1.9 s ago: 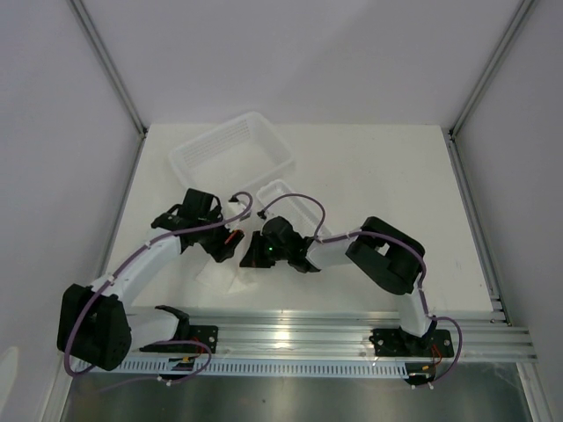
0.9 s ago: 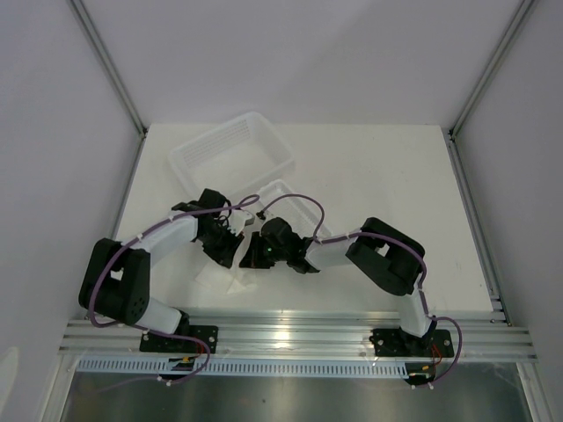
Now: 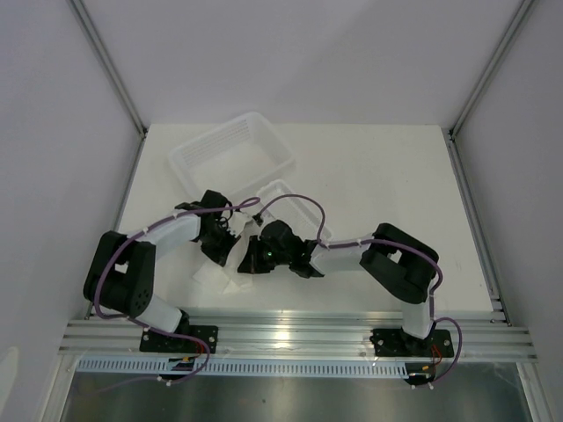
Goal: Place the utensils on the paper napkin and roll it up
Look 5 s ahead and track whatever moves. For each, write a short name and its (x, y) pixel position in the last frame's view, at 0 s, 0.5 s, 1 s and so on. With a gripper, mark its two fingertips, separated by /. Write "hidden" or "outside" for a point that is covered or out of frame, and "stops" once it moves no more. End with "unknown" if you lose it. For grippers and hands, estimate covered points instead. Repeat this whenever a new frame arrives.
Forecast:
white paper napkin: (224, 265) (224, 265) (224, 265) (223, 264) (223, 263) (223, 262) (224, 261) (228, 260) (233, 259) stops
robot's left gripper: (224, 264)/(224, 264) (224, 264)/(224, 264) (224, 264)/(224, 264) (222, 262)/(225, 265) (200, 246)/(214, 256) (192, 268)/(202, 274) (201, 272)/(201, 272) (213, 261)/(213, 261) (234, 256)/(234, 256) (238, 258)/(238, 258) (239, 255)/(239, 255)
robot's right gripper: (238, 270)/(238, 270) (245, 285)/(245, 285) (241, 271)/(241, 271) (237, 264)/(237, 264) (236, 264)/(236, 264) (234, 265)/(234, 265) (234, 265)/(234, 265) (234, 265)/(234, 265) (234, 264)/(234, 264) (235, 264)/(235, 264) (246, 261)/(247, 261)

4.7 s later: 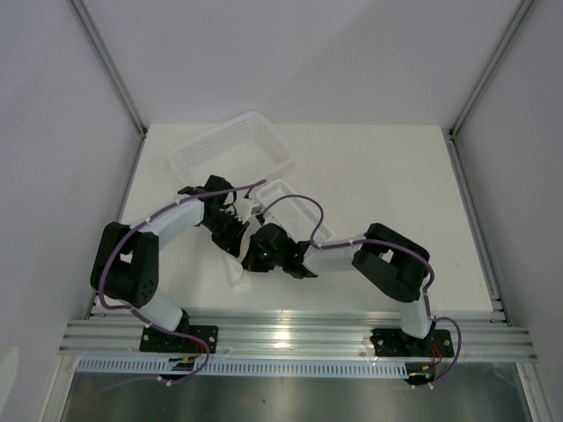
white paper napkin: (237, 258) (237, 258) (238, 258) (241, 258) (243, 258) (243, 258) (243, 258) (245, 258) (248, 259) (253, 260) (256, 261)
robot's left gripper: (239, 255)/(239, 255) (239, 256)/(239, 256) (245, 257)/(245, 257) (251, 256)/(251, 256) (251, 255)/(251, 255) (251, 256)/(251, 256) (252, 256)/(252, 256) (252, 255)/(253, 257) (242, 231)/(250, 237) (244, 249)/(248, 254) (249, 252)/(254, 258)
robot's right gripper: (241, 265)/(241, 265) (251, 258)/(254, 259) (248, 261)/(248, 261) (248, 262)/(248, 262) (252, 261)/(254, 261) (255, 264)/(264, 263) (244, 263)/(254, 262) (252, 263)/(252, 263) (257, 264)/(257, 264) (263, 268)/(263, 268) (260, 267)/(267, 267)

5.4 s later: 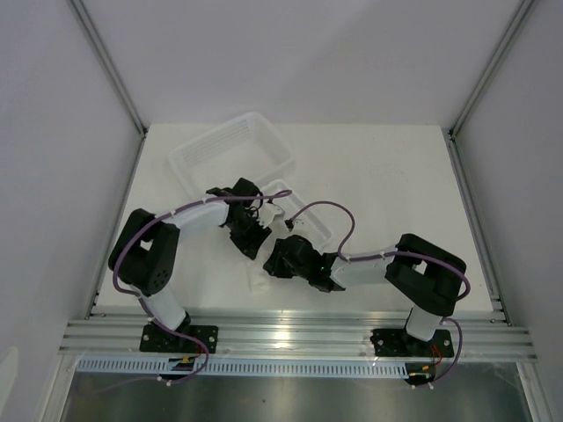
robot's left gripper: (250, 252)/(255, 258) (251, 251)/(257, 259) (255, 234)/(262, 242) (251, 245)/(258, 250) (257, 250)/(257, 251) (257, 251)/(257, 251) (254, 251)/(254, 251) (248, 247)/(252, 252) (251, 228)/(254, 232) (255, 261)/(257, 263) (256, 262)/(258, 264)
robot's right gripper: (265, 265)/(268, 265) (273, 263)/(273, 263) (267, 274)/(267, 274) (268, 275)/(268, 275) (268, 275)/(268, 275) (271, 269)/(271, 269) (277, 271)/(277, 271) (276, 270)/(276, 270) (276, 270)/(276, 270) (275, 272)/(275, 272) (281, 270)/(287, 271)

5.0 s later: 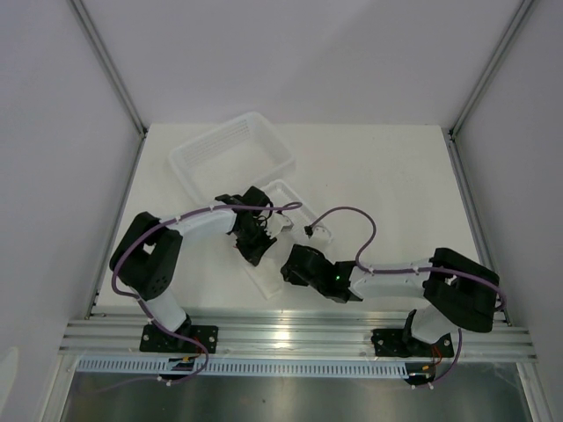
white paper napkin: (259, 270) (259, 270) (259, 270) (259, 270) (259, 270) (258, 270) (257, 271) (256, 273) (255, 269) (253, 242) (238, 172)
orange plastic spoon: (259, 268) (259, 268) (259, 268) (259, 268) (259, 268) (259, 268) hidden hidden (256, 267) (254, 241) (242, 173)
orange plastic fork: hidden hidden hidden hidden hidden hidden hidden hidden (254, 269) (252, 242) (237, 173)
robot's left gripper: (256, 262)/(258, 264) (256, 262)/(258, 265) (256, 262)/(258, 265) (256, 262)/(258, 265) (255, 261)/(258, 264) (255, 261)/(258, 264) (254, 260)/(257, 263) (252, 247)/(259, 256) (228, 226)/(238, 235) (217, 223)/(228, 233) (213, 189)/(231, 212)
robot's right gripper: (282, 269)/(288, 270) (264, 285)/(264, 285) (262, 289)/(262, 289) (262, 277)/(264, 277) (263, 267)/(272, 264) (262, 270)/(273, 268) (265, 272)/(265, 272) (264, 276)/(264, 276) (263, 271)/(263, 271) (263, 249)/(263, 249) (256, 189)/(256, 189)

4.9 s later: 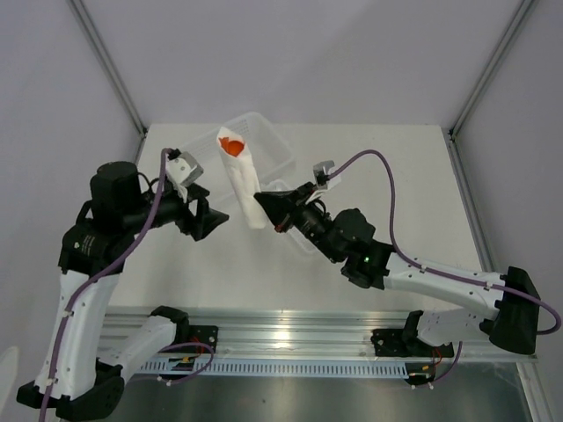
white paper napkin: (241, 178) (226, 145) (195, 141) (194, 146) (195, 143) (193, 146) (191, 150) (195, 154) (202, 162) (198, 171) (212, 161)
orange plastic spoon: (244, 178) (232, 150) (200, 145) (198, 149) (200, 147) (199, 151) (198, 156) (202, 160) (209, 168) (205, 176) (217, 164)
orange plastic fork: (239, 178) (224, 148) (192, 143) (190, 148) (192, 144) (190, 148) (188, 152) (193, 158) (200, 164) (195, 172) (209, 162)
robot's left gripper: (212, 193)/(229, 215) (221, 172)/(237, 201) (233, 165)/(241, 195) (233, 172)/(239, 198) (230, 168)/(238, 201) (229, 172)/(235, 205) (229, 183)/(231, 196) (230, 194)/(231, 197) (231, 202)/(232, 205) (230, 209)/(231, 211) (217, 184)/(233, 219)
robot's right gripper: (258, 192)/(258, 192) (246, 169)/(246, 169) (218, 168)/(218, 168) (218, 169)/(218, 169) (222, 169)/(222, 169) (219, 174)/(219, 174) (223, 176)/(223, 176) (224, 181)/(224, 181) (217, 188)/(219, 181) (208, 190)/(209, 188) (217, 181)/(218, 180)

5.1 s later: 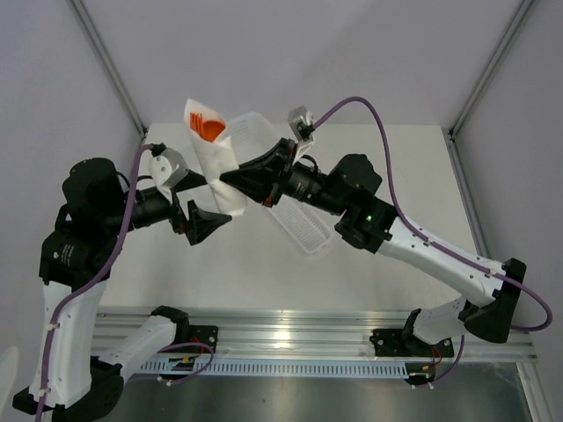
white paper napkin: (215, 158) (229, 109) (226, 136) (227, 153) (229, 161) (222, 158) (221, 157) (221, 168) (222, 177) stops
orange plastic spoon: (219, 162) (231, 113) (227, 137) (228, 154) (230, 162) (222, 159) (222, 158) (222, 168) (223, 177) stops
orange plastic fork: (212, 160) (226, 110) (224, 136) (225, 153) (227, 161) (220, 159) (219, 159) (220, 169) (220, 177) stops
large white plastic basket: (231, 159) (231, 159) (231, 159) (231, 159) (233, 159) (233, 161) (234, 162) (237, 164) (240, 165) stops
small white plastic tray: (295, 216) (295, 216) (295, 216) (295, 216) (295, 216) (295, 217) (295, 219) (298, 224) (301, 228) stops
robot's left gripper: (212, 181)/(232, 214) (174, 177)/(208, 194) (159, 187)/(192, 197) (155, 188)/(187, 194) (164, 189)/(193, 193) (173, 175)/(199, 178) (176, 172)/(199, 174) (180, 184)/(201, 185) (184, 180)/(202, 181) (188, 182)/(200, 182) (192, 182)/(201, 181)
robot's right gripper: (222, 173)/(223, 171) (228, 122)/(229, 122) (217, 131)/(218, 132) (226, 159)/(227, 160) (230, 166)/(231, 167) (220, 163)/(221, 164) (222, 165)/(223, 165) (222, 183)/(223, 182) (225, 186)/(226, 186) stops

